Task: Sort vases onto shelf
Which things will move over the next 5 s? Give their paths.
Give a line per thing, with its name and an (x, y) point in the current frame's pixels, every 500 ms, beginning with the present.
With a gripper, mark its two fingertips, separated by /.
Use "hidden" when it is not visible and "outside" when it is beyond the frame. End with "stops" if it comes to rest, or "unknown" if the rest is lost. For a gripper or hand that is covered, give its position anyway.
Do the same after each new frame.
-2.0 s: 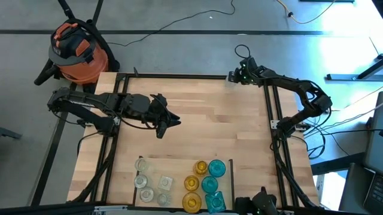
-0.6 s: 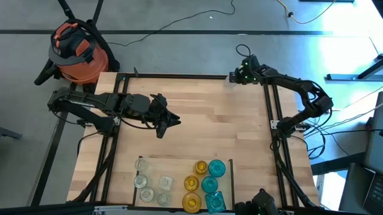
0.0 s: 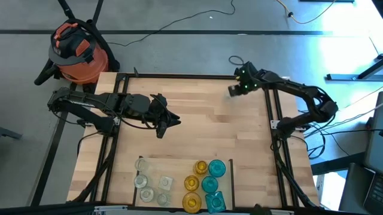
clear glass vase: (227, 96) (219, 104) (210, 112) (195, 131) (178, 153) (172, 162) (172, 163) (171, 165) stops
robot's left gripper: (180, 118)/(181, 122) (180, 117)/(181, 121) (176, 127)/(177, 131) (161, 130)/(162, 134) (146, 128)/(148, 132) (146, 125)/(148, 129) (146, 127)/(147, 131) (145, 128)/(147, 133) (145, 128)/(147, 133) (147, 127)/(148, 132) (154, 129)/(155, 134)
robot's right gripper: (234, 92)/(234, 92) (224, 106)/(224, 106) (215, 110)/(215, 110) (188, 134)/(188, 134) (174, 157)/(174, 157) (173, 158)/(173, 158) (173, 161)/(173, 161) (173, 161)/(173, 160) (171, 163)/(172, 160) (165, 158)/(166, 155) (166, 150)/(166, 147)

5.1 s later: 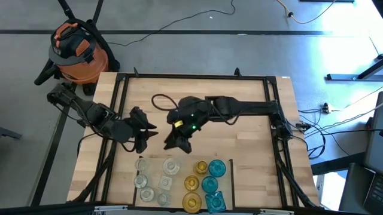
robot's left gripper: (156, 129)/(158, 133) (155, 107)/(156, 112) (149, 103)/(149, 107) (125, 92)/(123, 95) (129, 94)/(128, 97) (145, 112)/(143, 114) (148, 114)/(147, 116) (151, 121)/(150, 122) (152, 127)/(152, 129) stops
robot's right gripper: (166, 151)/(166, 147) (187, 114)/(187, 108) (230, 97)/(230, 92) (271, 88)/(270, 85) (269, 90)/(269, 88) (253, 102)/(254, 101) (245, 107)/(246, 106) (245, 107)/(246, 106) (241, 113)/(242, 110) (237, 118)/(239, 114) (236, 119)/(238, 116)

